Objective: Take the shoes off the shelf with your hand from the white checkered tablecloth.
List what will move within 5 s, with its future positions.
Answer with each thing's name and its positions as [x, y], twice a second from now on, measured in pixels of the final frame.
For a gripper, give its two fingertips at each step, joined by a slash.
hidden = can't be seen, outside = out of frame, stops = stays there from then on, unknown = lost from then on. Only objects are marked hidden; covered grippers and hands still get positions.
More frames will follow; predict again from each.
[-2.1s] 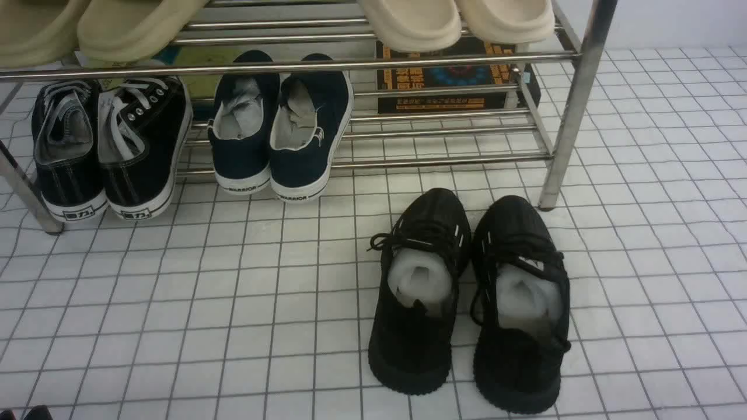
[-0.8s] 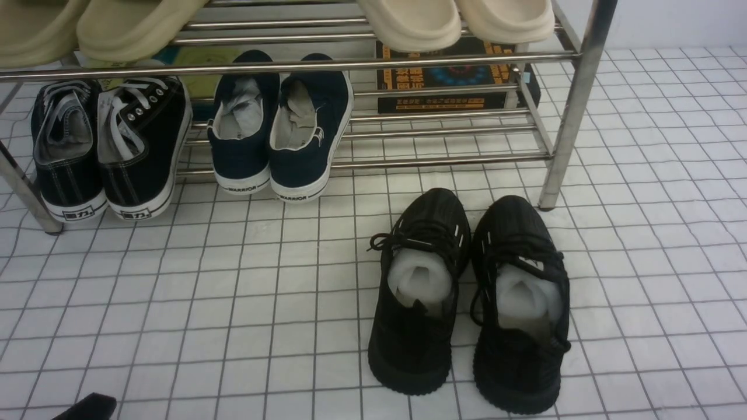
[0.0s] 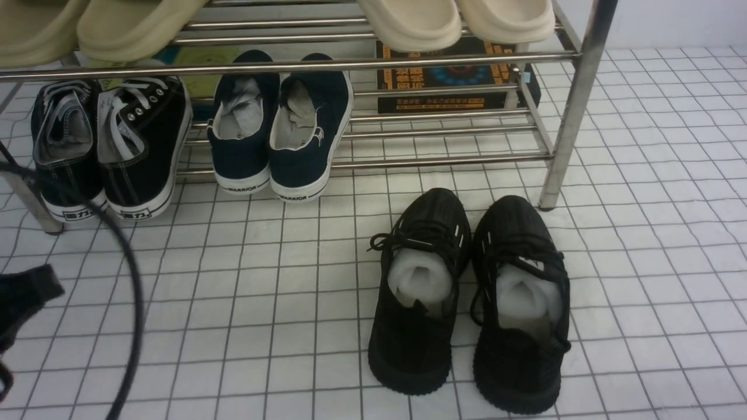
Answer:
black canvas sneaker with white toe cap: [68, 149] [68, 149] [68, 149] [66, 150] [60, 151] [58, 216] [57, 311] [56, 320] stops
black canvas sneaker with white toe cap: [142, 146] [142, 146] [142, 146] [143, 145] [150, 144] [155, 144] stops
robot's left gripper: [23, 288]/[23, 288] outside [17, 156]/[29, 143] [46, 195]/[65, 164] [71, 193]/[72, 192] outside [1, 350]/[3, 349] outside/[9, 330] [90, 201]/[92, 200] [127, 152]/[155, 131] [148, 169]/[157, 163]

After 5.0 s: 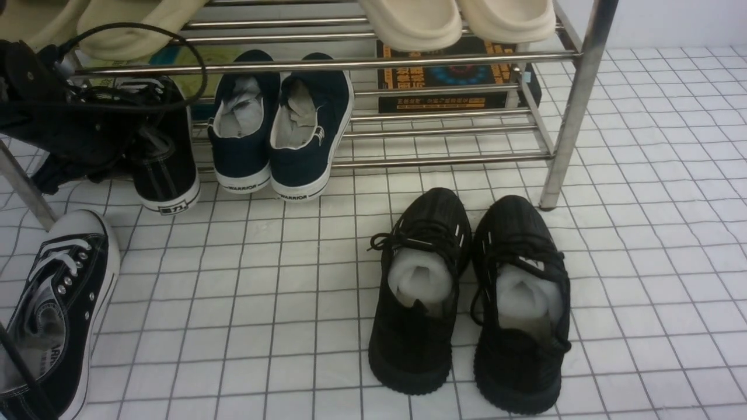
black canvas sneaker with white toe cap: [159, 144] [169, 204] [166, 264] [158, 313] [149, 312] stops
robot's left gripper: [147, 168]/[160, 159] [133, 206]/[134, 205] [141, 307]/[142, 306] [122, 343]/[123, 343] [97, 338]/[102, 337] [39, 282]/[72, 280] [85, 327]/[86, 327] [191, 323]/[192, 323] [182, 326]/[184, 326] [99, 385]/[102, 385] outside

